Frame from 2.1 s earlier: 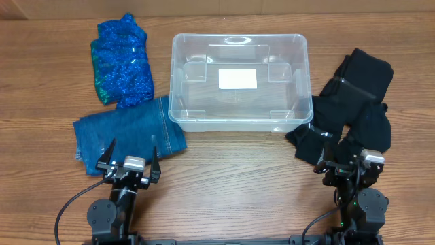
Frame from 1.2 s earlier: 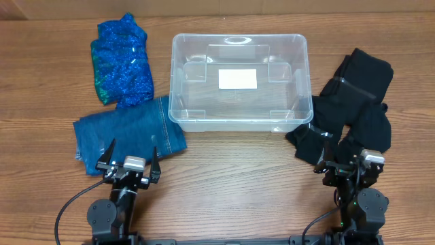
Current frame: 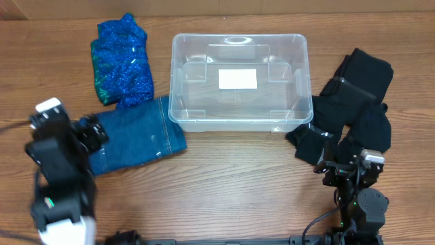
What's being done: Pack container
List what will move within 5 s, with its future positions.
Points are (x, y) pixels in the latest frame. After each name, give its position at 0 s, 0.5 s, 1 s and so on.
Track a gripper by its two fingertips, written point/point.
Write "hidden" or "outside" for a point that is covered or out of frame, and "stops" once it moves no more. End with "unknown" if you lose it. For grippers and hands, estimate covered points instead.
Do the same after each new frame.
folded blue jeans: (130, 135) (131, 134) (133, 134) (146, 85) (195, 52) (234, 78) (232, 84) stops
blue sequin garment: (122, 63) (122, 63) (122, 63) (122, 63) (122, 63) (122, 63) (122, 63) (123, 63) (126, 63) (139, 54) (171, 49)
robot's left gripper: (45, 137)/(85, 117) (60, 145)/(87, 127) (93, 131)/(95, 130) (64, 74)/(66, 71) (199, 27)/(202, 26) (199, 63)/(221, 49) (103, 61)/(128, 42) (76, 76)/(102, 60) (91, 73)/(113, 59) (121, 71)/(123, 70) (187, 22)/(189, 22)

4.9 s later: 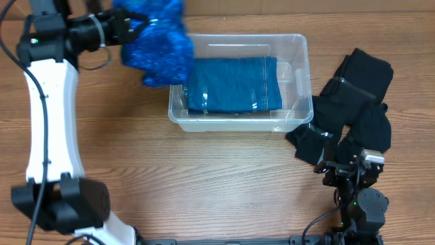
blue sequin garment: (156, 39) (213, 74) (211, 81) stops
small black garment bundle: (318, 131) (318, 131) (318, 131) (318, 131) (318, 131) (318, 131) (318, 131) (318, 131) (318, 131) (328, 116) (277, 74)
robot's left gripper: (147, 17)/(149, 17) (215, 50)/(216, 49) (187, 82)/(206, 75) (199, 49)/(215, 47) (210, 75)/(223, 73) (149, 43)/(186, 39) (121, 61)/(165, 58) stops
robot's right gripper: (327, 144)/(363, 150) (327, 144)/(363, 150) (327, 144)/(363, 150) (327, 144)/(363, 150) (327, 144)/(363, 150) (312, 144)/(347, 142) (319, 123)/(352, 131) (326, 114)/(349, 132) (324, 127)/(341, 140) (330, 122)/(332, 123) (276, 65)/(278, 64)

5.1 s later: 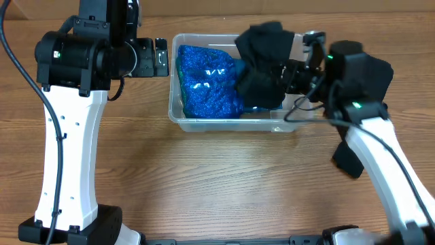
small black garment bundle: (263, 65) (261, 88) stops
narrow black garment bundle: (363, 140) (363, 140) (363, 140) (362, 140) (356, 139) (351, 138) (345, 127) (340, 97) (334, 66) (278, 70) (264, 65)
robot's right gripper: (269, 66)/(271, 66) (264, 83)/(281, 88) (382, 103)/(400, 131) (364, 133)/(379, 160) (358, 127)/(362, 135) (331, 98)/(352, 114) (338, 135)/(358, 160) (343, 140)/(347, 147) (329, 67)/(330, 67) (274, 71)/(275, 71) (264, 63)/(265, 63)

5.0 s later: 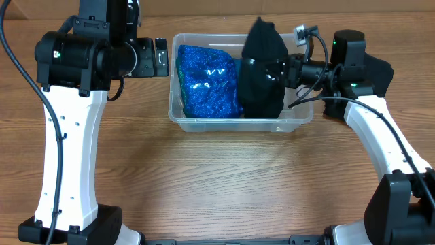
narrow black garment bundle: (262, 64) (270, 75) (273, 83) (275, 83) (279, 84) (279, 84) hidden hidden hidden hidden hidden
large folded black garment: (357, 88) (357, 88) (357, 88) (357, 88) (357, 88) (351, 87) (306, 73) (267, 64) (268, 76) (270, 82) (270, 82)
robot's right gripper: (262, 62)/(263, 62) (283, 80)/(297, 81) (284, 76)/(287, 76) (280, 81)/(297, 84) (375, 70)/(401, 93) (364, 82)/(381, 100) (365, 59)/(369, 62) (271, 59)/(275, 60) (289, 49)/(300, 51) (265, 80)/(282, 81) (295, 87)/(340, 87)

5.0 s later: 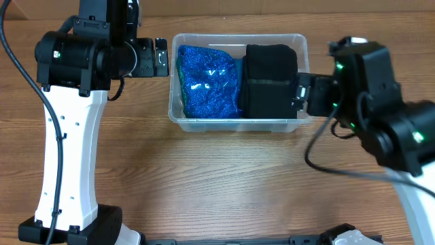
robot's left gripper: (120, 60)/(165, 57) (120, 60)/(165, 57) (120, 60)/(165, 56) (120, 60)/(165, 56) (120, 60)/(165, 56) (120, 60)/(165, 56) (93, 68)/(142, 73) (115, 135)/(156, 142) (129, 159)/(164, 166) stops
robot's right gripper: (300, 87)/(346, 87) (375, 106)/(426, 120) (331, 151)/(368, 158) (318, 161)/(351, 167) stops

